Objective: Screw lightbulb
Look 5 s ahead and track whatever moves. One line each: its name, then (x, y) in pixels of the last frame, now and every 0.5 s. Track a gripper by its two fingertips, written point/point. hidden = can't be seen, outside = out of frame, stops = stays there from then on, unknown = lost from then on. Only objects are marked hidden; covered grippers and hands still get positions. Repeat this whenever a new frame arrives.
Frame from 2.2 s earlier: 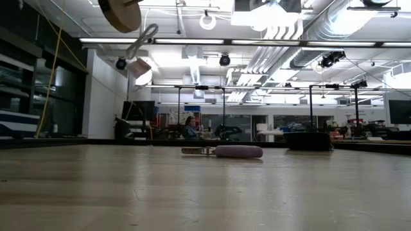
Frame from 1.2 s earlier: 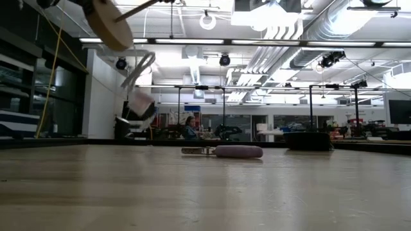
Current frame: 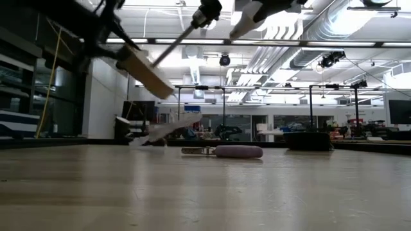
table lamp with round wooden base: (164, 55) (178, 57) (199, 65) (167, 110) (156, 113) (150, 116) stops
white light bulb: (250, 19) (257, 14) (254, 13) (254, 13) (255, 14) (266, 24) (290, 62) (265, 98) (277, 121) (297, 139) (304, 141)
robot's left gripper: (133, 56)/(138, 46) (172, 40)/(171, 31) (180, 75)/(181, 65) (140, 124)/(145, 115) (131, 138)/(147, 106) (122, 126)/(137, 90) (139, 62)/(133, 26) (134, 41)/(126, 7) (135, 32)/outside (133, 36)/outside (120, 37)/(121, 7)
robot's right gripper: (251, 23)/(244, 20) (258, 13)/(255, 13) (256, 13)/(254, 13) (256, 12)/(254, 13) (256, 12)/(254, 14) (263, 15)/(259, 18) (313, 68)/(301, 78) (262, 98)/(269, 104) (264, 105)/(268, 114) (257, 67)/(259, 88) (256, 16)/(256, 47)

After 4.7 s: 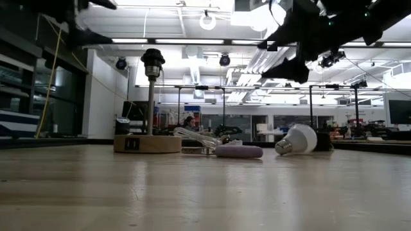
white light bulb: (298, 140) (308, 141) (307, 141) (306, 141) (305, 141) (302, 141) (301, 141) (301, 141) (302, 141) (309, 141) (308, 141)
robot's left gripper: (114, 38)/(116, 6) (124, 52)/(122, 21) (115, 74)/(112, 44) (109, 102)/(106, 78) (108, 101)/(105, 76) (108, 101)/(105, 76) (108, 101)/(105, 75) (110, 87)/(106, 59) (110, 77)/(104, 46) (110, 63)/(101, 30) (110, 63)/(101, 30)
robot's right gripper: (257, 50)/(260, 76) (256, 15)/(258, 47) (256, 12)/(257, 44) outside/(264, 14) outside/(269, 11) (319, 34)/(293, 61) (350, 118)/(330, 140) (353, 27)/(322, 62) (360, 16)/(325, 54) (358, 24)/(324, 60) (358, 24)/(324, 60)

